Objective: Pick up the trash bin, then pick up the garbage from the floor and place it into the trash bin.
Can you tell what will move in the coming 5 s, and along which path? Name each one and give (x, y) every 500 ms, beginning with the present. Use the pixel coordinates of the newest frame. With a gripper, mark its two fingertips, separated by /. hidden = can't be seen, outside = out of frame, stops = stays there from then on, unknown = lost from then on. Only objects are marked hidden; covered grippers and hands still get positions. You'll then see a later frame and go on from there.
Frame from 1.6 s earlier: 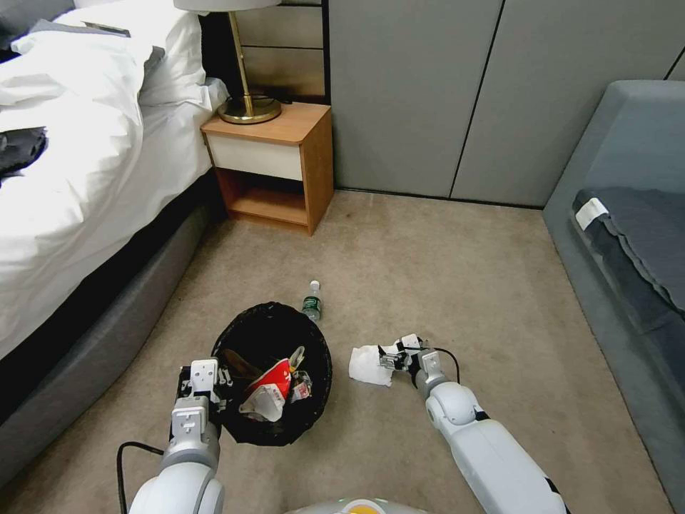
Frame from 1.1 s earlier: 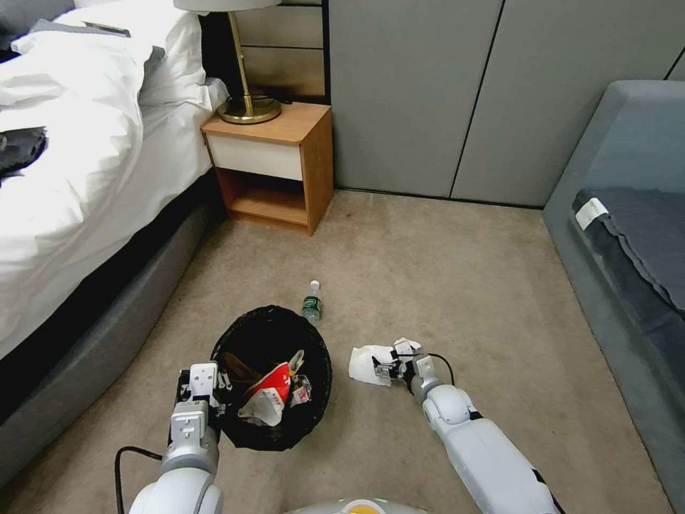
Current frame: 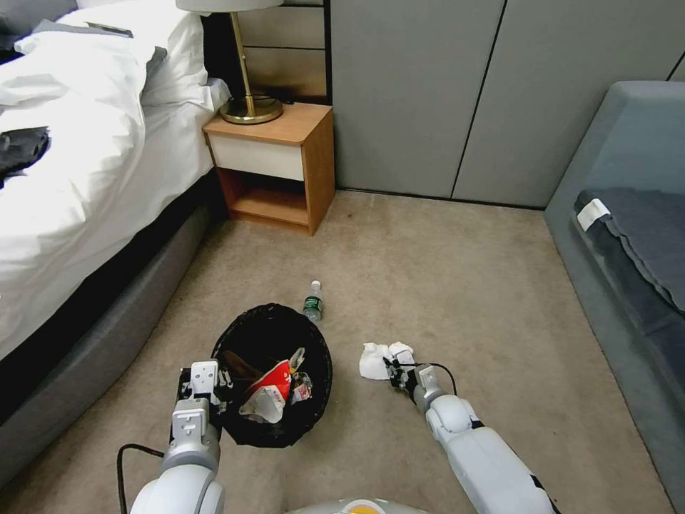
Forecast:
black trash bin: (272, 375) (273, 376) (274, 376) (275, 378) (276, 380) (278, 380) (280, 379) (279, 378) (277, 378) (268, 375) (255, 373)
white paper tissue: (383, 361) (378, 336) (373, 311) (346, 305) (286, 327) (273, 344) (260, 363) (268, 391) (268, 392) (259, 390) (247, 388)
robot's left gripper: (217, 355)/(217, 355) (217, 355)/(217, 355) (217, 356)/(217, 356) (219, 358)/(219, 358) (221, 358)/(222, 358) (222, 357)/(223, 357) (226, 357)/(226, 357) (226, 356)/(226, 356) (225, 356)/(226, 356) (212, 355)/(212, 355) (195, 353)/(195, 353)
robot's right gripper: (391, 359)/(387, 361) (395, 358)/(395, 358) (382, 335)/(382, 335) (344, 262)/(344, 262) (294, 320)/(294, 320) (276, 354)/(276, 355) (264, 353)/(259, 366) (281, 340)/(262, 381) (294, 328)/(270, 379) (342, 264)/(300, 300) (405, 274)/(356, 296)

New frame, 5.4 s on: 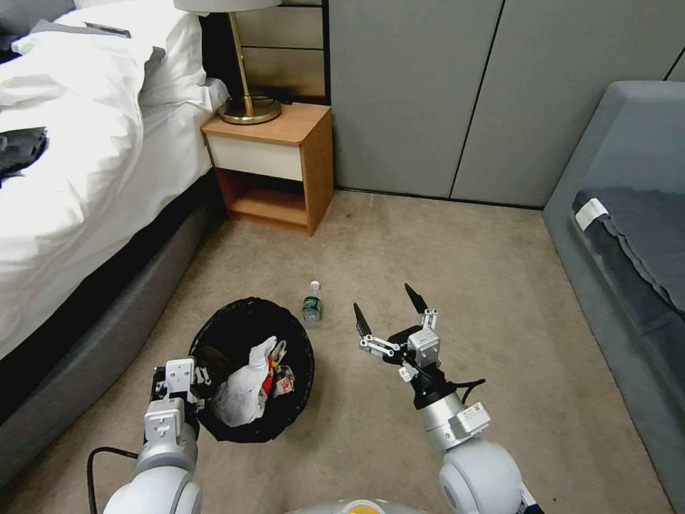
black trash bin: (252, 369) (252, 365) (251, 362) (252, 362) (253, 361) (254, 362) (254, 364) (255, 366) (255, 371) (256, 377) (258, 383)
clear bottle with green label: (311, 305) (310, 323) (309, 340) (308, 347) (318, 346) (333, 344) (347, 343) (361, 342) (367, 340) stops
small white drink bottle: hidden (288, 406) (286, 421) (285, 432) (293, 428) (306, 424) (317, 422) (329, 419) stops
robot's left gripper: (194, 351)/(194, 351) (195, 347)/(195, 347) (193, 345)/(193, 345) (193, 344)/(193, 344) (195, 344)/(195, 344) (196, 343)/(196, 343) (197, 344)/(197, 344) (198, 346)/(198, 346) (198, 352)/(198, 352) (198, 361)/(199, 361) (201, 364)/(202, 364)
robot's right gripper: (406, 287)/(356, 306) (404, 288)/(356, 309) (401, 288)/(353, 309) (398, 288)/(351, 312) (397, 290)/(349, 314) (397, 289)/(350, 314) (398, 282)/(351, 305) (401, 298)/(362, 307) (391, 329)/(358, 337) (385, 344)/(354, 353) (378, 337)/(348, 345)

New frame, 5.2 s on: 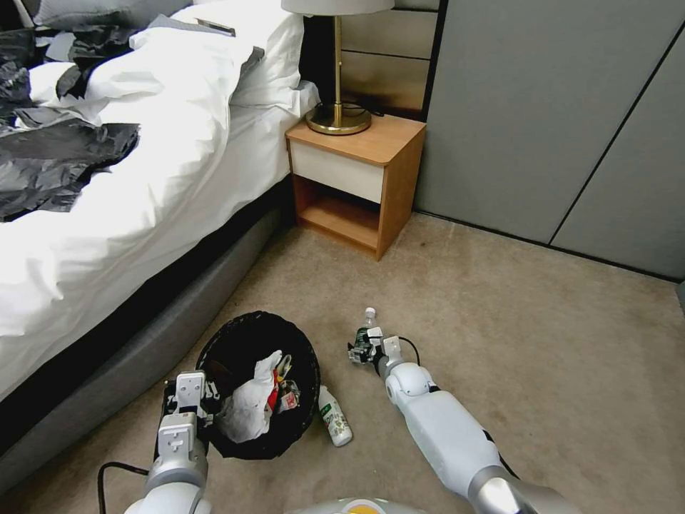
black trash bin: (258, 385) (259, 384) (258, 381) (262, 379) (267, 379) (270, 379) (269, 378) (268, 378) (267, 377) (260, 373) (254, 369)
white paper tissue: (249, 399) (250, 398) (250, 395) (254, 393) (258, 395) (261, 395) (261, 392) (260, 389) (260, 387) (253, 384) (247, 380)
clear bottle with green label: (366, 334) (369, 331) (370, 312) (299, 268) (268, 342) (267, 343) (265, 363) (264, 383) (263, 403) (256, 400) (249, 395)
robot's left gripper: (201, 365)/(202, 365) (203, 364)/(203, 364) (201, 362)/(201, 362) (205, 359)/(206, 359) (211, 357)/(211, 357) (215, 357)/(216, 357) (217, 357)/(217, 357) (217, 356)/(218, 356) (212, 356)/(212, 356) (203, 354)/(203, 354) (196, 351)/(196, 351)
robot's right gripper: (376, 337)/(349, 345) (374, 339)/(362, 342) (378, 329)/(369, 332) (305, 275)/(295, 285) (278, 343)/(270, 360) (277, 340)/(265, 362) (281, 325)/(253, 374) (291, 319)/(262, 369) (336, 227)/(285, 263) (427, 277)/(373, 293) (434, 293)/(383, 306)

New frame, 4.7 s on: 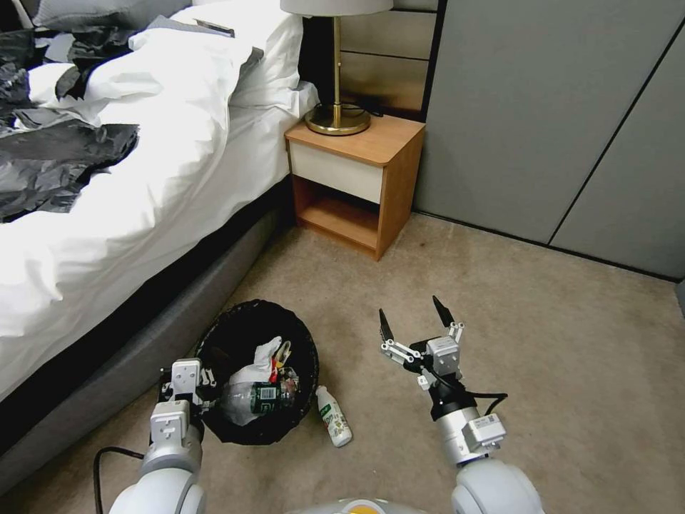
small white drink bottle: (334, 418) (334, 418) (334, 418) (334, 418) (334, 418) (336, 419) (347, 414) (352, 414) (355, 417) (356, 408) (330, 337)
robot's right gripper: (433, 299)/(381, 311) (426, 294)/(377, 308) (377, 368)/(343, 390) (338, 396)/(308, 426) (324, 399)/(295, 429) (329, 399)/(311, 418) (338, 391)/(326, 402) (344, 396)/(322, 419) (351, 402)/(337, 416) (350, 398)/(339, 409) (355, 360)/(344, 369)

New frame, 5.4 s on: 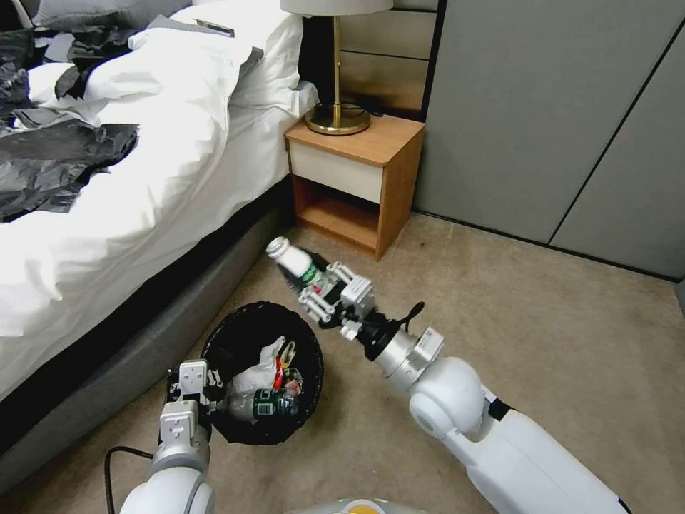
small white drink bottle: (303, 269) (263, 313) (263, 338) (265, 359) (267, 361) (268, 362) (268, 362) (271, 362) (270, 369) stops
robot's right gripper: (316, 249)/(300, 262) (265, 293)/(250, 308) (262, 314)/(238, 338) (277, 312)/(237, 354) (284, 278)/(241, 320) (405, 230)/(350, 250) (433, 272)/(381, 282) (427, 280)/(376, 292) (425, 279)/(374, 293) stops

